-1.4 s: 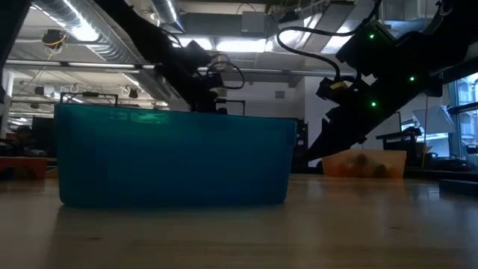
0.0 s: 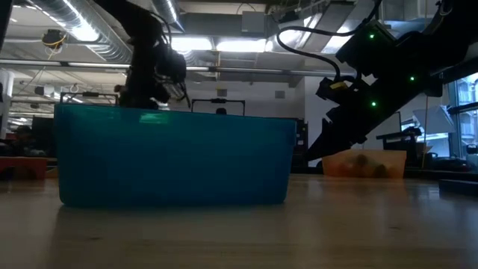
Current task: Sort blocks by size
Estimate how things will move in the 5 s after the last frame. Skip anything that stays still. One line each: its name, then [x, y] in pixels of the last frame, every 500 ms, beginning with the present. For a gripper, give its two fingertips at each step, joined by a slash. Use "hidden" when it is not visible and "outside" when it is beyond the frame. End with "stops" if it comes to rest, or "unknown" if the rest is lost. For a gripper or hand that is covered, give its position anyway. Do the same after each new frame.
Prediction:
robot's left gripper: [125, 126]/[129, 129] [99, 138]/[98, 142] [77, 156]/[74, 161] [79, 161]/[78, 162] [126, 128]/[126, 129] [206, 112]/[207, 112] [225, 131]/[225, 131] [222, 127]/[225, 127] [203, 100]/[203, 98] [167, 101]/[165, 97] [130, 96]/[125, 92]

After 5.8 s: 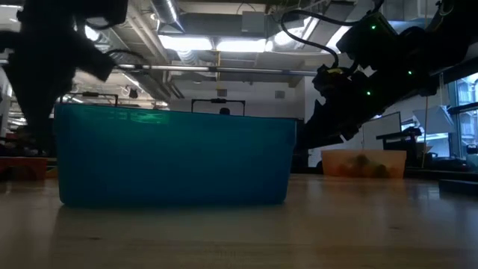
red arch block: [20, 168] [20, 168] [20, 168] [33, 158] [141, 100] [201, 87] hidden hidden hidden hidden hidden
robot's left gripper: [43, 130]/[38, 129] [29, 151]/[28, 153] [27, 168]/[26, 171] [42, 163]/[40, 164] [148, 104]/[148, 102] [206, 83]/[209, 82] [220, 115]/[223, 116] [223, 127]/[228, 129] [217, 112]/[222, 113] [152, 93]/[154, 88] [91, 130]/[90, 131]

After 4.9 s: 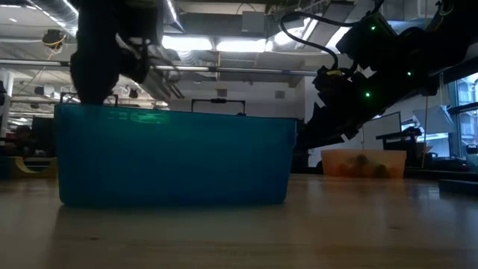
yellow arch block: [35, 168] [35, 168] [35, 168] [36, 168] [37, 167] hidden [203, 109] hidden hidden hidden hidden
robot's left gripper: [96, 126]/[95, 126] [72, 148]/[70, 151] [59, 162]/[54, 165] [56, 167]/[53, 169] [84, 152]/[83, 152] [174, 114]/[176, 113] [212, 114]/[216, 114] [216, 128]/[221, 129] [209, 122]/[218, 123] [179, 91]/[181, 89] [111, 105]/[98, 104]

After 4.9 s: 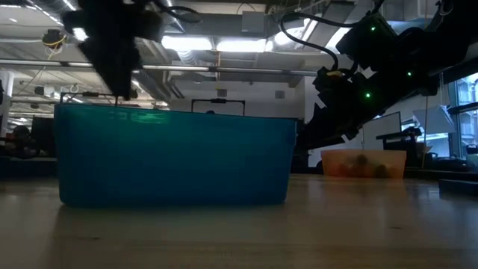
robot's left gripper: [128, 100]/[118, 97] [63, 130]/[35, 130] [13, 148]/outside [11, 160]/outside [12, 164]/outside [33, 158]/[16, 160] [147, 119]/[140, 120] [227, 91]/[228, 91] [246, 115]/[250, 113] [247, 131]/[252, 129] [230, 95]/[234, 92]

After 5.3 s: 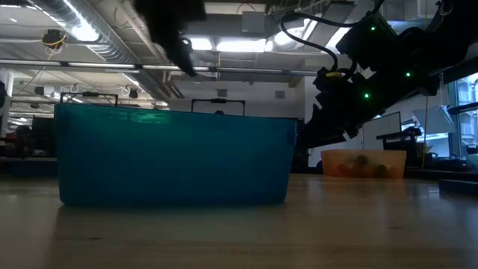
tan wooden block: hidden hidden hidden hidden hidden [2, 169] hidden [212, 107] hidden hidden hidden
robot's left gripper: [192, 75]/[185, 66] [103, 87]/[84, 76] [25, 134]/outside outside outside outside [100, 137]/[91, 137] [220, 105]/[220, 105] [237, 117]/[240, 119] [235, 120]/[241, 122] [212, 83]/[215, 79]

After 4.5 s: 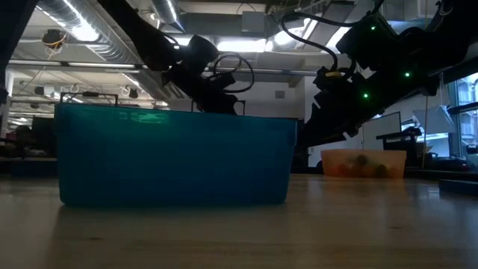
green block: hidden hidden hidden hidden hidden hidden hidden hidden hidden [424, 123] [329, 120]
robot's left gripper: [235, 120]/[241, 122] [212, 83]/[215, 79] [169, 65]/[156, 53] [162, 66]/[147, 54] stops
robot's right gripper: [293, 144]/[304, 146] [291, 142]/[301, 146] [307, 132]/[308, 139] [433, 66]/[431, 95] outside outside outside outside outside [399, 121]/[398, 121] [288, 102]/[289, 102]

